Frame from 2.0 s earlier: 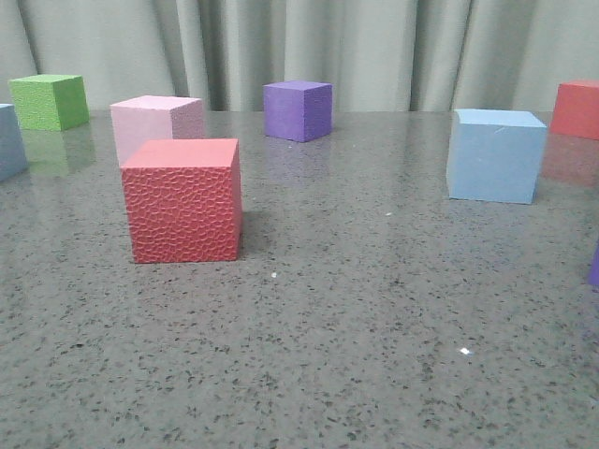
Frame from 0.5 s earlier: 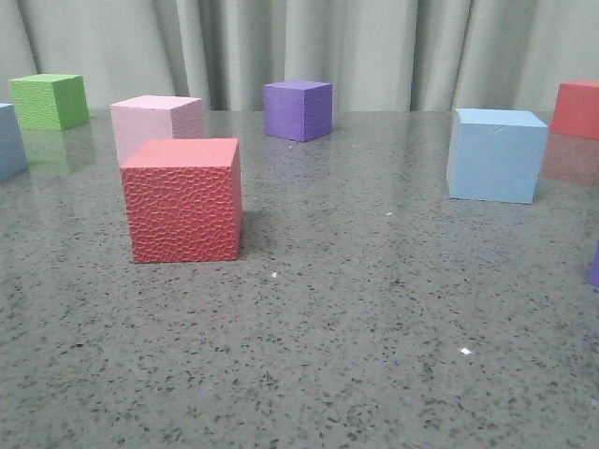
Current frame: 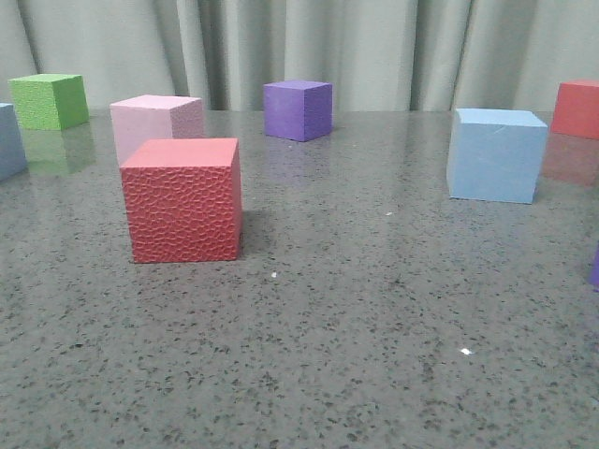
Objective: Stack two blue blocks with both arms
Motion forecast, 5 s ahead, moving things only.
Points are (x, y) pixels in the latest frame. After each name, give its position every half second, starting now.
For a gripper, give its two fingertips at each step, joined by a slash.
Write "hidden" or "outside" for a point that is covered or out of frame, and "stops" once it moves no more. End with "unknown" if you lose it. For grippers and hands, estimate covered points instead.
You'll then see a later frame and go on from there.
light blue block: (496, 155) (496, 155) (496, 155) (496, 155) (496, 155) (496, 155) (497, 155) (489, 143) (428, 75) (312, 88) (304, 117)
robot's right gripper: outside outside outside outside (497, 56)/(585, 71) (446, 104)/(526, 122) (449, 136)/(525, 150) (461, 140)/(522, 150) (399, 62)/(456, 73) (275, 85)/(328, 96) (275, 100)/(327, 110)

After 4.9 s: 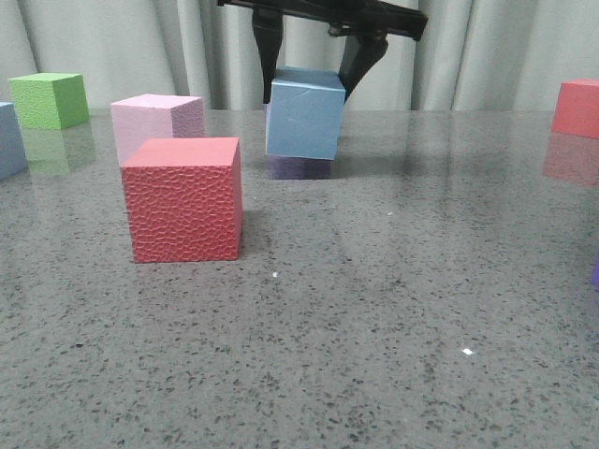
light blue block: (304, 113) (304, 132) (303, 140) stops
robot's right gripper: (275, 98)/(327, 108) (274, 119)/(326, 128) (269, 118)/(331, 129) (248, 4)/(320, 26) outside outside outside outside stops

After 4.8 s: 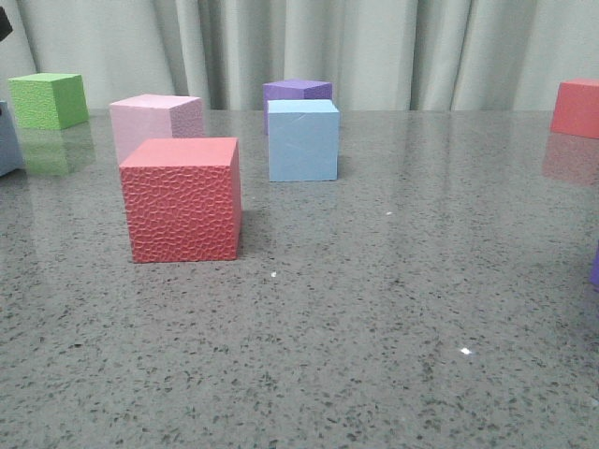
light blue block: (0, 140) (4, 135) (18, 112) (76, 19) (201, 22) (268, 38) (285, 46) (298, 51) (297, 51) (300, 60) (303, 70)

